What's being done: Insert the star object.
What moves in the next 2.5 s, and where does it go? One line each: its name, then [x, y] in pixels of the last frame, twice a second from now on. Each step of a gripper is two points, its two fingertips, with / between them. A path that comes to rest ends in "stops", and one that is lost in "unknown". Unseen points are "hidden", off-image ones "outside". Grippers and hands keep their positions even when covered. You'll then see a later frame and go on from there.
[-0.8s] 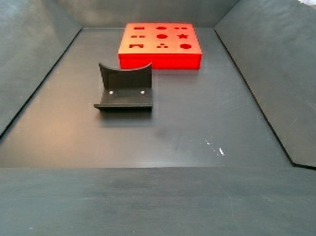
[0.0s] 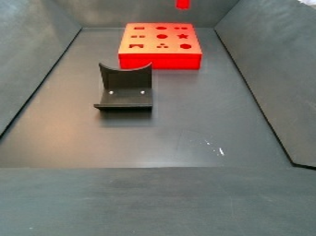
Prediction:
red star peg: [183, 2] [181, 10] [182, 16] [183, 19] [185, 20] [186, 21]
robot gripper: outside outside [175, 9]/[190, 10] [176, 12]/[191, 13] [178, 13]/[193, 14] [179, 15]/[194, 16]

